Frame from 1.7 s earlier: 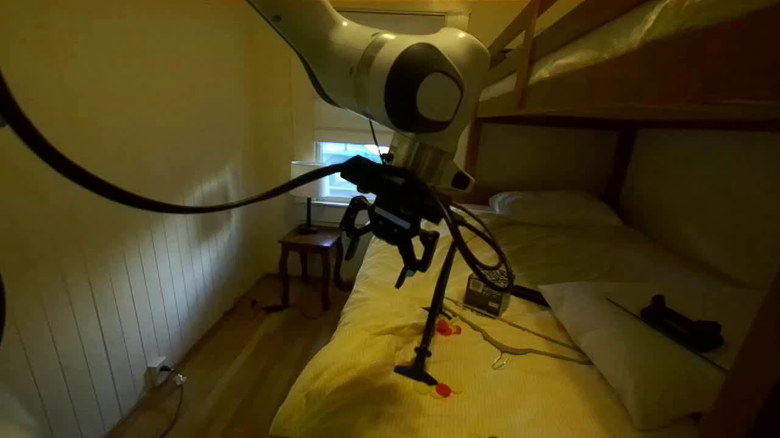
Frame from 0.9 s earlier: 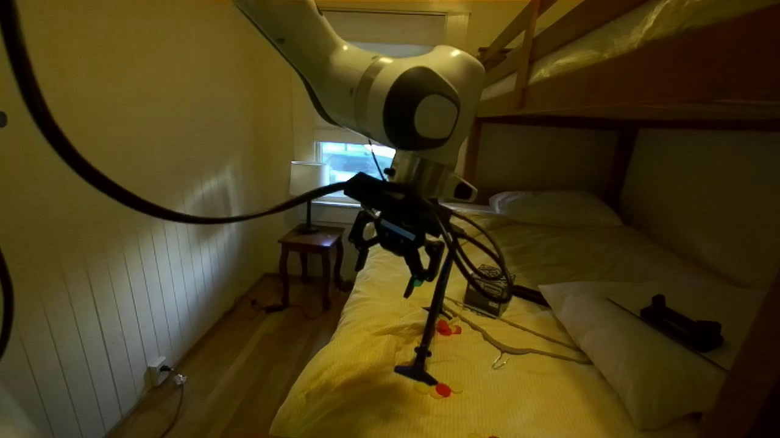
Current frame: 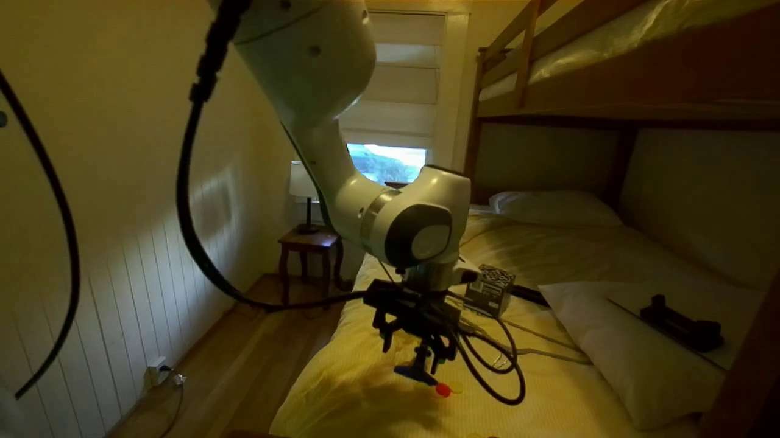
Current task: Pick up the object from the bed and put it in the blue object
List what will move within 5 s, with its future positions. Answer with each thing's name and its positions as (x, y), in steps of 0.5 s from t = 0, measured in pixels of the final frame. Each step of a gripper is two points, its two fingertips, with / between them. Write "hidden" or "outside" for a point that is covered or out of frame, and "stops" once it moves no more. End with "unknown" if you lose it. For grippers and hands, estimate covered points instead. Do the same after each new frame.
gripper: (433, 370)/(390, 351) (436, 393)/(393, 375) (437, 395)/(394, 379) (435, 398)/(392, 387) (439, 392)/(398, 385) (439, 394)/(399, 387) (436, 397)/(405, 392) (427, 395)/(416, 393) (423, 395)/(420, 394) (436, 393)/(411, 389) (442, 388)/(403, 382)

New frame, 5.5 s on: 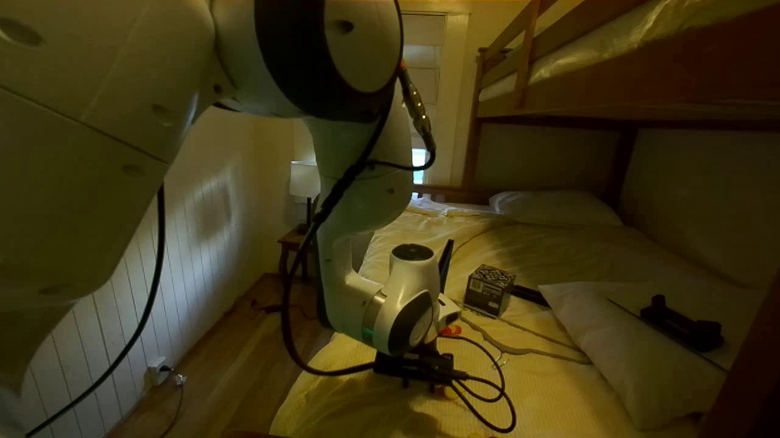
gripper: (432, 388)/(407, 384) (427, 387)/(413, 385) (432, 397)/(417, 394) (430, 403)/(415, 400) (438, 411)/(406, 403) (438, 412)/(396, 403) (442, 408)/(400, 398) (449, 394)/(407, 384) (439, 389)/(402, 381) (427, 394)/(411, 391) (431, 398)/(408, 394)

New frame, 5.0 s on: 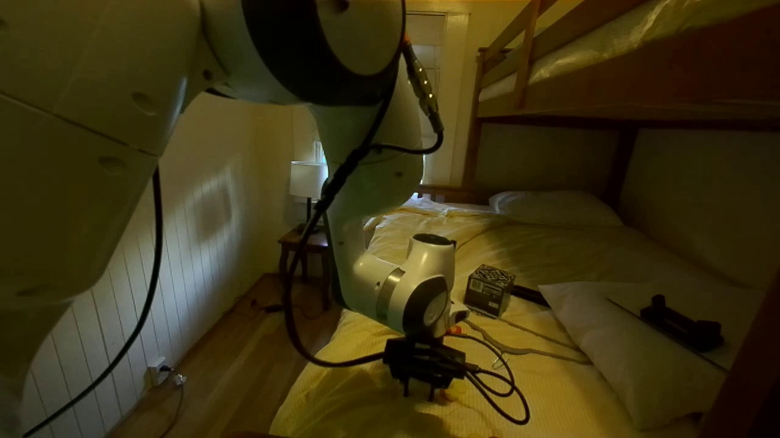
small pale stick: (423, 393) (423, 393) (425, 392) (427, 392) (428, 392) (434, 374) (437, 338) (437, 294) (436, 273) stops
gripper: (431, 398)/(408, 394) (431, 399)/(413, 395) (429, 394)/(425, 393) (429, 395)/(426, 394) (430, 403)/(427, 402) (435, 385)/(431, 384) (448, 345)/(444, 344) (445, 302)/(441, 301) (440, 282)/(436, 282) stops

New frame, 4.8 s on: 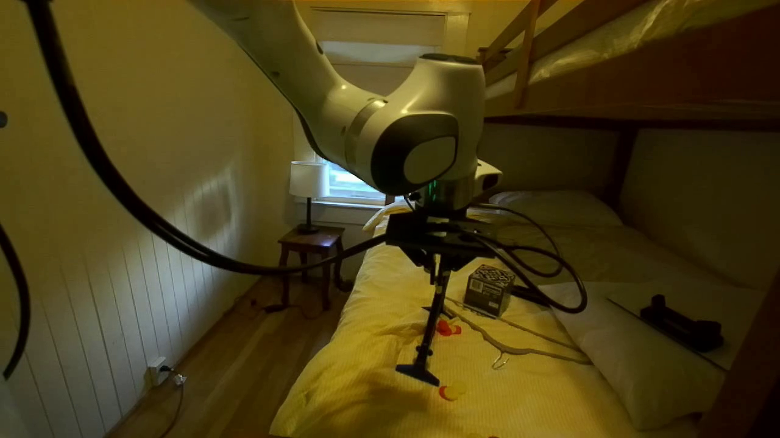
small pale stick: (436, 271) (441, 262) (440, 240) (437, 234) (439, 235) (439, 235) (439, 234) (442, 231) (442, 230) (446, 231) (449, 234)
gripper: (440, 282)/(436, 282) (444, 275)/(440, 274) (441, 247)/(437, 247) (440, 244)/(436, 243) (439, 245)/(436, 244) (440, 245)/(436, 244) (440, 245)/(436, 244) (442, 241)/(439, 241) (443, 240)/(439, 239) (445, 243)/(441, 242) (449, 248)/(446, 247)

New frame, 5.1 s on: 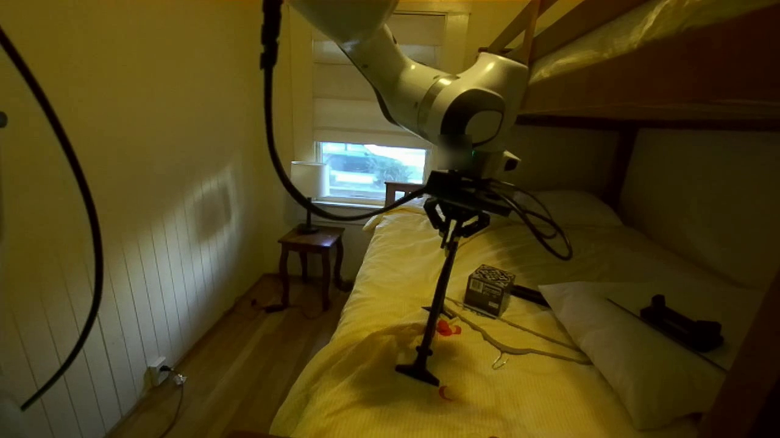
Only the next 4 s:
small pale stick: (450, 235) (450, 239) (450, 244) (450, 247) (450, 248) (449, 252) hidden hidden hidden
gripper: (449, 249)/(446, 248) (448, 254)/(445, 253) (449, 258)/(446, 257) (448, 260)/(445, 259) (448, 262)/(445, 260) (448, 266)/(445, 264) (452, 267)/(439, 261) (462, 255)/(430, 241) (472, 240)/(432, 227)

